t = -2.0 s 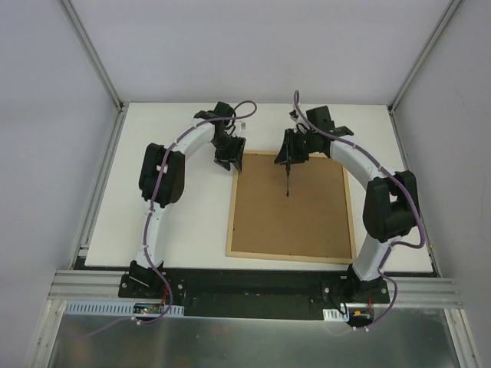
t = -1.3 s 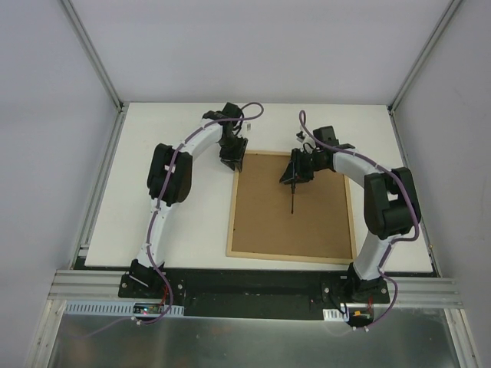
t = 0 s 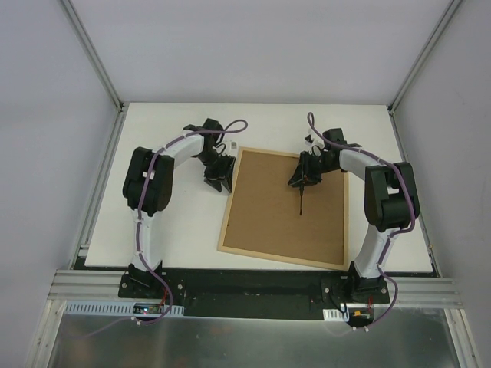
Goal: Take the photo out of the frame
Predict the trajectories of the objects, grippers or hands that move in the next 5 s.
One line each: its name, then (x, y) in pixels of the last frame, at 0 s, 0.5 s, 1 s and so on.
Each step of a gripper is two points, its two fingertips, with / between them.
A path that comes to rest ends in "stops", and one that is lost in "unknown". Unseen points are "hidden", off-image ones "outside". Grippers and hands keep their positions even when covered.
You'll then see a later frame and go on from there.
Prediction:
wooden picture frame: (287, 207) (287, 207) (287, 207) (287, 207) (288, 206) (288, 206) (288, 206) (288, 205) (294, 195) stops
brown backing board: (287, 207) (287, 207) (287, 207) (287, 207) (288, 206) (288, 206) (288, 206) (288, 205) (294, 195) stops
red-handled screwdriver: (302, 192) (303, 194) (304, 195) (304, 192) (306, 182) (311, 170) (314, 160) (314, 163) (314, 152) stops
robot's left gripper: (222, 190)/(231, 191) (228, 192)/(237, 193) (231, 191)/(238, 192) (232, 191)/(235, 192) (227, 176)/(238, 178) (227, 211)/(237, 217) (218, 209)/(229, 216) (217, 210)/(228, 218) (220, 208)/(232, 215) (226, 208)/(239, 213) (229, 210)/(237, 214)
robot's right gripper: (289, 184)/(293, 185) (292, 188)/(296, 189) (292, 188)/(296, 189) (292, 188)/(296, 189) (296, 177)/(300, 178) (305, 169)/(309, 169) (305, 153)/(310, 152) (308, 160)/(313, 158) (312, 149)/(316, 147) stops

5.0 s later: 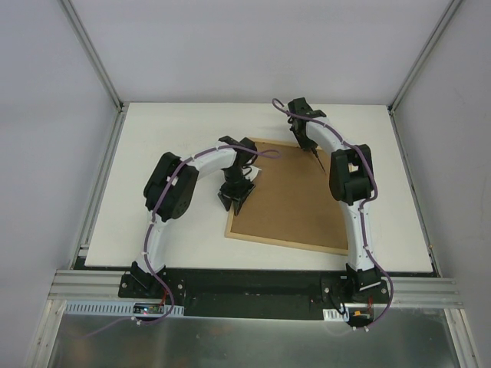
wooden picture frame: (295, 194) (295, 194) (295, 194) (295, 194) (295, 194) (295, 194) (296, 195) (296, 195) (296, 195) (295, 196) (282, 196)
brown backing board: (295, 194) (295, 194) (295, 194) (295, 194) (295, 194) (295, 194) (296, 195) (296, 195) (296, 195) (295, 196) (282, 196)
red-handled screwdriver: (315, 153) (315, 154) (314, 154) (314, 154) (314, 155) (314, 156) (315, 157) (331, 172) (376, 203) (375, 208) (376, 209)
robot's left gripper: (229, 210)/(237, 214) (230, 212)/(235, 214) (229, 210)/(233, 210) (228, 206)/(234, 206) (226, 207)/(239, 213) (231, 209)/(235, 211) (233, 209)/(234, 209) (226, 192)/(234, 194) (236, 187)/(247, 192) (230, 189)/(242, 195) (213, 190)/(225, 194)
robot's right gripper: (311, 149)/(315, 147) (311, 149)/(315, 147) (310, 150)/(314, 148) (310, 151)/(314, 149) (310, 151)/(314, 149) (310, 151)/(314, 149) (310, 151)/(315, 149) (314, 150)/(319, 148) (370, 203)/(375, 201) (367, 204)/(373, 203) (365, 203)/(380, 199)

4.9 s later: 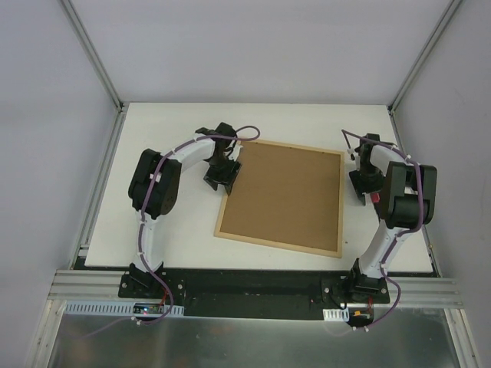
wooden picture frame: (283, 196) (274, 196) (274, 196) (274, 196) (274, 196) (274, 197) (271, 194) (276, 189) (277, 188) (276, 186) (268, 181)
brown backing board: (283, 196) (274, 196) (274, 196) (274, 196) (274, 196) (274, 197) (271, 194) (276, 189) (277, 188) (276, 186) (268, 181)
robot's left gripper: (214, 189)/(226, 194) (203, 193)/(216, 196) (206, 193)/(219, 196) (209, 195)/(222, 199) (217, 199)/(218, 199) (213, 194)/(215, 195) (212, 191)/(214, 192) (218, 188)/(220, 189) (219, 187)/(221, 187) (217, 184)/(221, 184) (201, 164)/(214, 164)
robot's right gripper: (365, 204)/(380, 200) (344, 185)/(361, 178) (277, 211)/(284, 195) (255, 225)/(258, 208) (256, 234)/(258, 217) (236, 243)/(237, 225) (235, 245)/(234, 226) (229, 246)/(228, 227) (235, 232)/(235, 217) (237, 222)/(237, 219) (233, 219)/(233, 216)

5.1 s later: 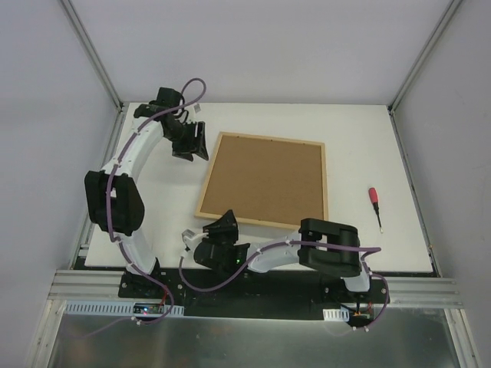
wooden picture frame: (266, 179) (267, 157) (288, 136) (342, 141) (354, 133) (336, 130) (328, 139) (310, 158) (280, 170) (258, 175) (258, 177)
brown backing board: (266, 179) (267, 157) (289, 136) (345, 141) (362, 136) hidden hidden hidden hidden hidden hidden
sunset photo with white border: hidden hidden hidden hidden hidden hidden (325, 142) (307, 160) (278, 170) (256, 176) (257, 176)
robot's left gripper: (194, 159)/(207, 158) (170, 142)/(186, 140) (168, 144)/(184, 142) (168, 146)/(184, 144) (169, 148)/(185, 147) (171, 150)/(186, 149) (172, 151)/(187, 150) (174, 151)/(189, 150) (194, 162)/(206, 159) (192, 164)/(207, 164) (188, 171)/(204, 172)
robot's right gripper: (229, 214)/(229, 211) (229, 170)/(231, 167) (263, 133)/(267, 130) (327, 107)/(333, 106) (335, 95)/(341, 94) (321, 83)/(327, 81) (351, 73)/(356, 74) (368, 115)/(371, 117) (328, 151)/(332, 154) (310, 154)/(315, 156) (314, 149)/(324, 151)

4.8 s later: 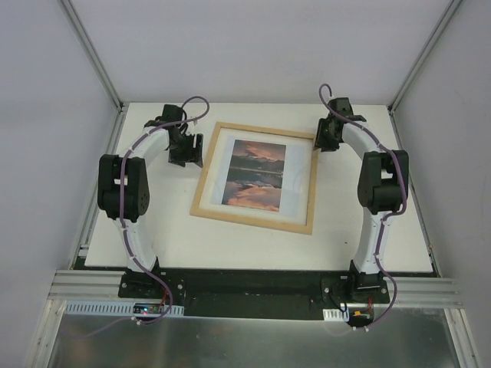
wooden picture frame: (258, 176) (259, 177) (261, 178) (273, 177) (277, 171) (245, 166) (214, 170) (197, 176) (180, 182) (172, 185) (172, 185)
sunset photo with white border: (257, 176) (258, 176) (259, 176) (271, 176) stops
robot's left gripper: (186, 165)/(202, 165) (193, 170)/(208, 171) (205, 175)/(219, 177) (218, 180)/(220, 180) (221, 177)/(223, 177) (192, 175)/(196, 175) (144, 186)/(147, 186) (127, 193)/(131, 193) (116, 186)/(117, 186) (108, 184)/(128, 185) (182, 165)/(201, 167)
robot's right gripper: (315, 149)/(321, 150) (313, 164)/(325, 166) (316, 172)/(320, 172) (326, 167)/(330, 168) (331, 162)/(335, 163) (305, 147)/(310, 147) (255, 159)/(259, 159) (230, 175)/(243, 172) (217, 186)/(234, 178) (254, 173)/(273, 166) (302, 181)/(321, 180)

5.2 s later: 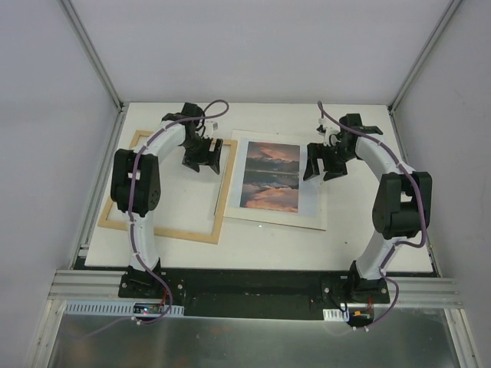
wooden picture frame: (172, 185) (175, 186) (179, 187) (183, 188) (183, 188) (183, 188) (183, 189) (191, 189) (194, 188) (184, 186) (173, 184)
sunset photo with white border: (275, 178) (276, 178) (278, 178) (280, 178) (280, 177) (279, 179) (278, 178) (286, 174) (289, 173) stops
robot's left gripper: (200, 170)/(218, 172) (221, 180)/(239, 181) (229, 182)/(247, 183) (237, 186)/(254, 185) (237, 186)/(254, 186) (237, 187)/(254, 186) (237, 187)/(254, 187) (229, 182)/(249, 185) (238, 171)/(259, 180) (231, 170)/(249, 181) (212, 164)/(228, 172)
robot's right gripper: (305, 179)/(324, 179) (314, 183)/(332, 187) (316, 187)/(333, 193) (317, 184)/(333, 191) (317, 181)/(331, 187) (322, 190)/(330, 195) (322, 192)/(322, 192) (334, 183)/(334, 183) stops

